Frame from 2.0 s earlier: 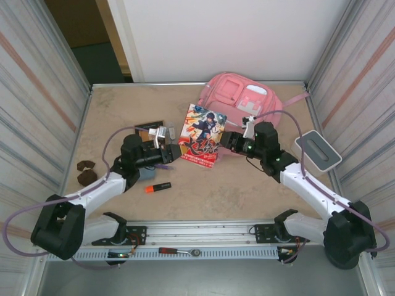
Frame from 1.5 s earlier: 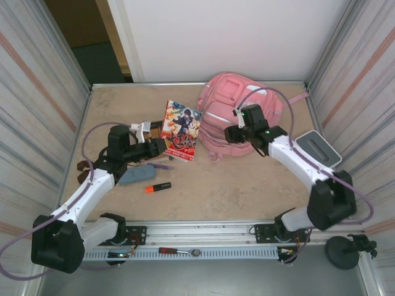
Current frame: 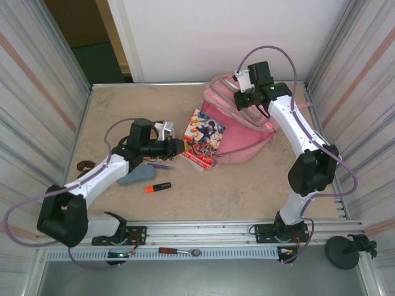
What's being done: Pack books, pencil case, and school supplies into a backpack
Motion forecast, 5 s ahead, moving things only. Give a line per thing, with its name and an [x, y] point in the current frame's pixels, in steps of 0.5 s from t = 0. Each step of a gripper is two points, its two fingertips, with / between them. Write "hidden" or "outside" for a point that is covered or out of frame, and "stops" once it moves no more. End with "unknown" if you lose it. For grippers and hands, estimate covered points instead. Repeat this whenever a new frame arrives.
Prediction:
colorful comic book: [202, 140] [222, 134] [230, 121] [228, 120] hidden hidden hidden hidden hidden hidden hidden
small gray stapler: hidden [173, 152] [173, 152] [173, 152] [173, 152] [173, 152] [173, 152] [177, 152] [181, 151] [186, 150] [191, 149]
robot's left gripper: [188, 148]/[189, 147] [211, 134]/[212, 132] [224, 119]/[225, 117] [211, 126]/[218, 120] [159, 136]/[170, 131] [128, 140]/[142, 132] [130, 145]/[142, 138] [134, 145]/[144, 139] stops
robot's right gripper: [238, 96]/[238, 96] [233, 99]/[233, 99] [229, 99]/[230, 99] [231, 103]/[231, 103] [231, 119]/[234, 118] [205, 127]/[216, 127] [167, 143]/[177, 142] [160, 144]/[170, 143] [157, 149]/[166, 149] [175, 146]/[184, 145] [160, 149]/[170, 148]

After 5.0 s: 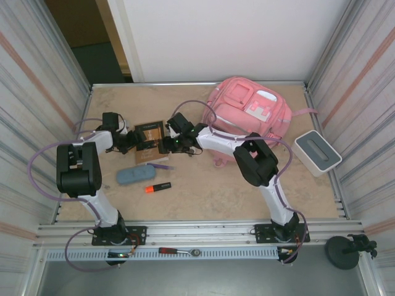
brown and black book: [151, 142] [149, 141] [148, 140] [147, 138] [153, 131] [160, 123] [163, 121] [164, 123] [164, 124] [177, 129] [202, 133]
robot's left gripper: [134, 145]/[144, 139] [135, 146]/[145, 140] [133, 145]/[143, 139] [127, 144]/[137, 135] [133, 138]/[138, 127] [154, 135]/[157, 126] [157, 130]/[158, 128] [154, 126]/[155, 125] [157, 131]/[158, 130] [164, 135]/[166, 133] [192, 142]/[193, 141]
robot's right gripper: [160, 149]/[170, 148] [158, 149]/[167, 150] [160, 144]/[161, 144] [158, 138]/[159, 138] [167, 120]/[168, 120] [170, 121]/[171, 121] [179, 125]/[179, 125] [199, 121]/[210, 121] [223, 131]/[236, 126] [228, 125]/[229, 125] [245, 99]/[245, 99]

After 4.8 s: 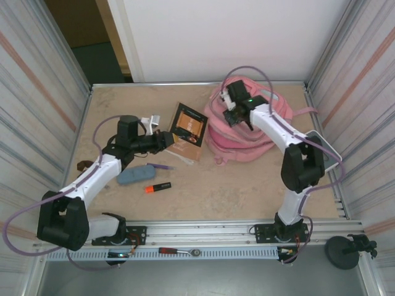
brown and black book: [187, 133] [219, 134] [225, 133] [226, 128] [232, 121] hidden hidden hidden hidden hidden hidden
pink backpack: [247, 120] [250, 120] [251, 120] [249, 120] [245, 121] [242, 121] [229, 126] [228, 128] [238, 129] stops
small gray stapler: hidden [191, 149] [191, 149] [191, 149] [191, 149] [191, 149] [180, 153] [176, 152] stops
robot's left gripper: [177, 139]/[178, 138] [208, 139]/[209, 138] [216, 138]/[217, 137] [217, 127]/[218, 126] [224, 118]/[226, 117] [219, 124]/[225, 119] [194, 131]/[202, 126] [203, 132]/[211, 128] [205, 151]/[215, 150] [196, 149]/[206, 151] [196, 135]/[208, 134]
robot's right gripper: [234, 114]/[234, 113] [247, 97]/[247, 97] [248, 95]/[248, 95] [245, 94]/[246, 95] [237, 100]/[237, 100] [232, 107]/[233, 107] [246, 111]/[251, 113] [252, 125]/[258, 130] [257, 119]/[262, 124] [262, 122]/[269, 128] [256, 129]/[269, 137]

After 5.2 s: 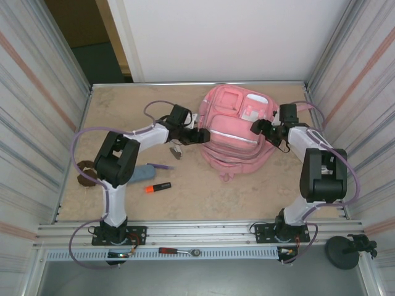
pink backpack: [239, 129] [238, 129] [234, 127] [229, 126] [226, 124] [227, 121] [227, 118] stops
robot's left gripper: [200, 140]/[211, 139] [221, 154]/[232, 155] [229, 159]/[240, 164] [188, 144]/[200, 146] [183, 143]/[196, 142] [187, 142]/[198, 140] [188, 138]/[198, 135] [194, 138]/[199, 136] [197, 135]/[198, 135] stops
robot's right gripper: [254, 128]/[266, 136] [251, 116]/[263, 123] [242, 101]/[254, 107] [242, 124]/[256, 128] [235, 158]/[249, 161] [244, 146]/[256, 150] [245, 141]/[257, 146] [245, 141]/[258, 145] [225, 154]/[239, 153] [213, 157]/[224, 155] [211, 158]/[221, 155]

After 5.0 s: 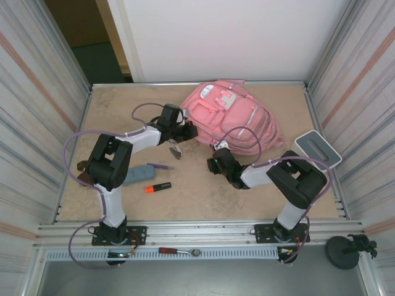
pink backpack: [229, 118] [229, 118] [228, 118] [228, 118] [228, 118] [229, 117] [226, 117] [224, 117] [223, 117] stops
robot's left gripper: [198, 133]/[199, 133] [198, 133]/[199, 133] [198, 134]/[198, 134] [196, 134]/[197, 134] [196, 134]/[197, 134] [196, 132]/[196, 132] [187, 130]/[194, 129] [184, 125]/[194, 132] [213, 143]/[215, 155] [218, 141]/[218, 142] [215, 140]/[215, 140]
robot's right gripper: [211, 158]/[221, 155] [209, 150]/[217, 148] [214, 149]/[214, 149] [224, 155]/[224, 155] [238, 157]/[238, 157] [243, 159]/[243, 159] [236, 158]/[236, 158] [232, 157]/[232, 157] [231, 156]/[231, 156] [233, 155]/[233, 155] [245, 154]/[245, 154]

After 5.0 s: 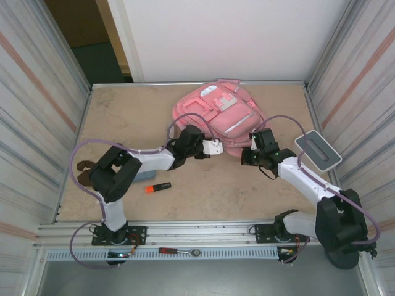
pink backpack: [220, 118] [218, 119] [217, 119] [215, 119] [213, 120] [211, 120] [210, 120] [209, 120] [209, 122] stops
robot's left gripper: [214, 140]/[214, 140] [210, 135]/[212, 146] [223, 142]/[225, 150] [221, 145]/[221, 146] [208, 138]/[209, 145] [217, 141]/[219, 152] [217, 146]/[217, 147] [204, 137]/[206, 144] [212, 140]/[215, 151] [215, 148]/[215, 148] [204, 141]/[206, 150]
robot's right gripper: [245, 154]/[245, 154] [237, 154]/[238, 154] [232, 156]/[232, 156] [239, 156]/[239, 156] [236, 154]/[237, 154] [226, 155]/[226, 155] [233, 153]/[234, 153] [233, 151]/[233, 151] [224, 153]/[225, 153] [234, 151]/[235, 151] [236, 150]/[236, 150]

